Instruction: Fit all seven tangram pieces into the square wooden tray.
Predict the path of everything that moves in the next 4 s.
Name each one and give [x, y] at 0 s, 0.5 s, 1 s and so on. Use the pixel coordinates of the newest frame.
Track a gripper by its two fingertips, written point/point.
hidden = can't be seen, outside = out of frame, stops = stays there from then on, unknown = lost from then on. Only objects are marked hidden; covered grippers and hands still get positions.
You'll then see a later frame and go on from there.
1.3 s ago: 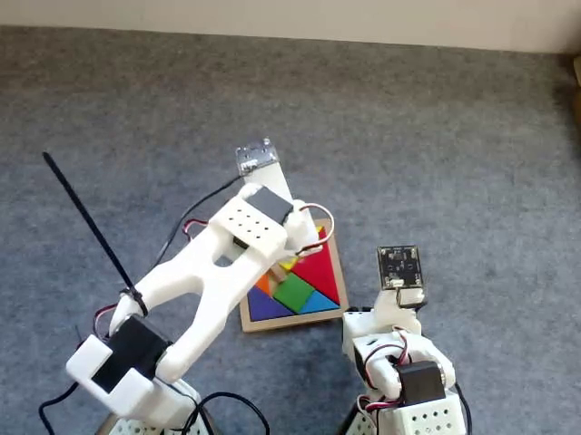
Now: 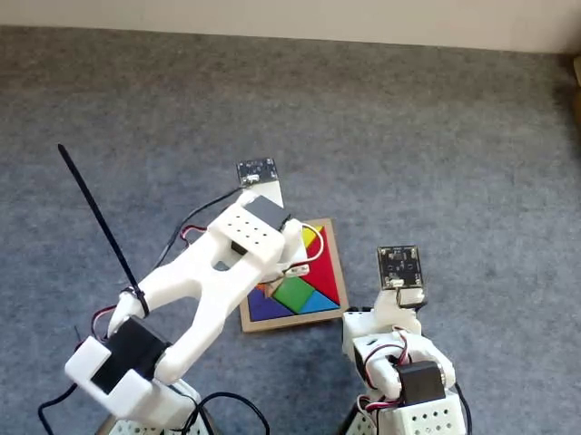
left gripper: [267, 275]/[281, 274] [267, 273]/[281, 272] [268, 271]/[281, 270] [265, 252]/[275, 252] [257, 231]/[264, 231] [238, 227]/[243, 227] [213, 248]/[219, 247] [189, 273]/[195, 272] [169, 294]/[176, 292]

